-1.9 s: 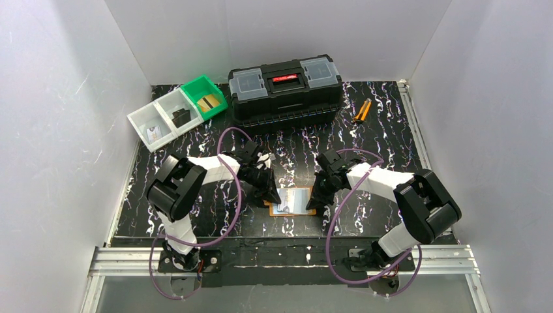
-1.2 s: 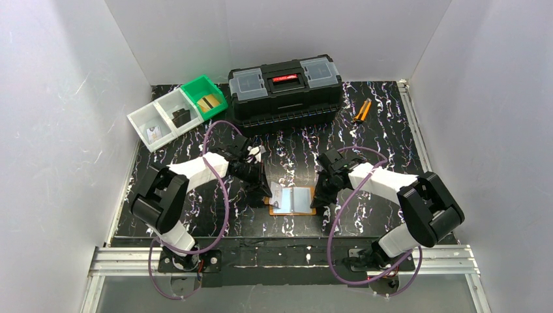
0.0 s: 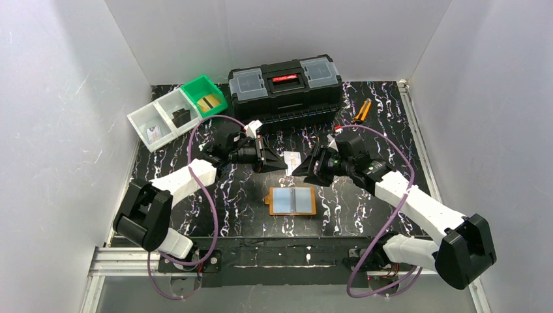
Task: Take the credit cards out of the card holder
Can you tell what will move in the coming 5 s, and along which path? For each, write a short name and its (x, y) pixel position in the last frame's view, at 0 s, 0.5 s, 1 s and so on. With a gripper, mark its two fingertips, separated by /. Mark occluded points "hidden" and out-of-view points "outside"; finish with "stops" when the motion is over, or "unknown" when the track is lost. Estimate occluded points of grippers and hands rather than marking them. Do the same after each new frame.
white credit card: (292, 163) (291, 159) hidden hidden hidden hidden hidden hidden hidden (159, 131) (159, 131)
robot's left gripper: (287, 167)/(287, 167) (288, 163)/(288, 163) (287, 163)/(288, 161) (287, 162)/(287, 162) (241, 145)/(241, 145) (175, 134)/(175, 134) (154, 122)/(154, 122) (153, 123)/(153, 123) (148, 128)/(160, 123) (143, 123)/(163, 113) (161, 132)/(183, 120)
robot's right gripper: (293, 172)/(304, 179) (298, 167)/(299, 168) (293, 164)/(293, 164) (290, 164)/(295, 170) (295, 165)/(312, 174) (300, 168)/(320, 174) (299, 172)/(319, 178) (298, 173)/(318, 178) (297, 172)/(318, 177) (297, 172)/(318, 177) (302, 170)/(324, 175)

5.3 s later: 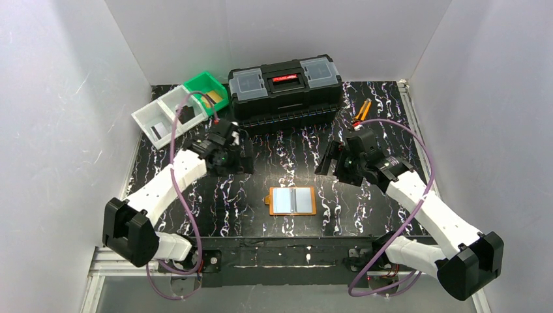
robot's left gripper: (227, 174)/(252, 172) (266, 198)/(289, 202) (284, 201)/(299, 206) (298, 202)/(310, 207) (299, 204)/(306, 207) (302, 204)/(302, 204) (301, 205)/(301, 205) (298, 207)/(298, 207) (299, 208)/(299, 208) (300, 208)/(300, 208) (288, 198)/(292, 198)
robot's right gripper: (317, 171)/(339, 178) (322, 175)/(344, 186) (325, 181)/(347, 192) (334, 181)/(354, 194) (331, 186)/(351, 200) (325, 192)/(342, 205) (317, 196)/(325, 203) (308, 197)/(314, 201) (304, 200)/(309, 203) (304, 201)/(304, 201) (308, 198)/(308, 198)

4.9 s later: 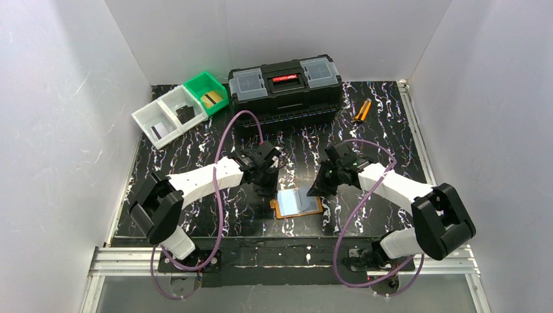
robot's left gripper: (276, 198)/(277, 198) (270, 203)/(270, 203) (267, 201)/(268, 201) (265, 194)/(268, 194) (292, 197)/(296, 198) (285, 204)/(287, 204) (285, 204)/(286, 204) (286, 203)/(288, 204) (292, 197)/(294, 197) stops
robot's right gripper: (308, 194)/(308, 194) (295, 197)/(296, 197) (282, 200)/(289, 202) (279, 198)/(294, 203) (303, 198)/(311, 202) (309, 207)/(314, 209) (302, 208)/(307, 211) (297, 208)/(302, 210) (296, 208)/(300, 210) (296, 207)/(300, 209) (301, 204)/(311, 208)

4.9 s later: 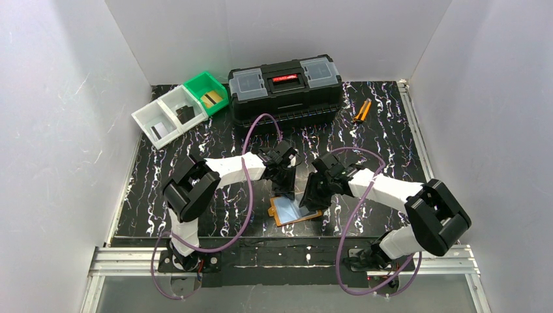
robot's left gripper: (293, 198)/(294, 198) (294, 199)/(294, 199) (292, 199)/(292, 199) (279, 193)/(280, 193) (257, 212)/(257, 212) (267, 213)/(267, 213) (272, 205)/(272, 205) (268, 193)/(269, 193) (277, 191)/(279, 191) (297, 199)/(300, 199) (302, 201)/(305, 201)
robot's right gripper: (300, 205)/(309, 208) (298, 207)/(308, 211) (300, 210)/(302, 211) (301, 210)/(301, 210) (297, 208)/(297, 208) (292, 210)/(292, 210) (287, 210)/(292, 212) (282, 206)/(293, 211) (290, 193)/(303, 198) (310, 200)/(322, 206) (312, 204)/(319, 208)

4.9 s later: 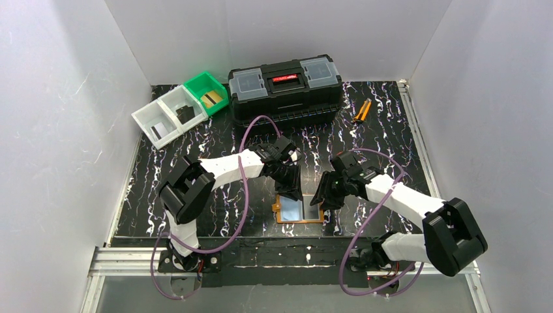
orange card holder: (299, 208) (299, 208) (298, 208) (296, 208) (294, 208) (291, 208) stops
black credit card: (311, 208) (311, 208) (309, 208) (308, 208) (306, 208) (303, 208) (302, 208) (302, 208) (301, 208) (300, 208) (296, 207)
robot's left gripper: (299, 200)/(302, 200) (304, 203)/(307, 203) (301, 207)/(304, 207) (301, 207)/(304, 206) (298, 207)/(301, 207) (296, 208)/(300, 208) (297, 208)/(298, 207) (299, 204)/(299, 204) (298, 205)/(298, 205) (296, 206)/(296, 206) (290, 206)/(290, 206)
robot's right gripper: (311, 203)/(320, 207) (313, 207)/(319, 210) (315, 210)/(318, 212) (312, 212)/(315, 213) (311, 214)/(312, 214) (309, 214)/(310, 215) (309, 215)/(309, 215) stops

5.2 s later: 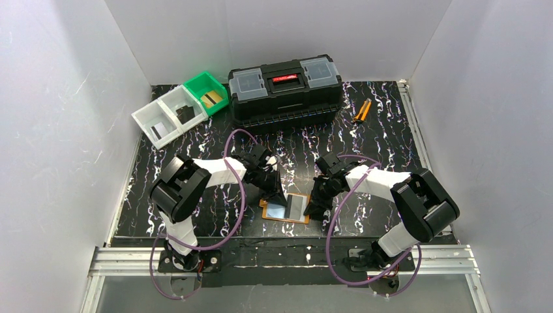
black credit card: (294, 207) (293, 207) (293, 207) (294, 207) (286, 204) (280, 199) (280, 191) (286, 177) stops
robot's left gripper: (287, 205)/(287, 205) (286, 205)/(288, 204) (287, 206)/(290, 205) (289, 207)/(289, 207) (278, 202)/(278, 202) (275, 196)/(275, 196) (277, 183)/(277, 183) (281, 174)/(281, 174) (280, 176)/(281, 173) (281, 171)/(281, 171) (262, 164)/(262, 164)
robot's right gripper: (306, 213)/(306, 213) (305, 213)/(305, 213) (305, 213)/(305, 213) (305, 213)/(305, 213) (305, 213)/(305, 213) (302, 203)/(307, 206) (284, 183)/(299, 192) (284, 176)/(288, 185) (283, 175)/(283, 175) (280, 173)/(280, 173) (279, 168)/(288, 183)

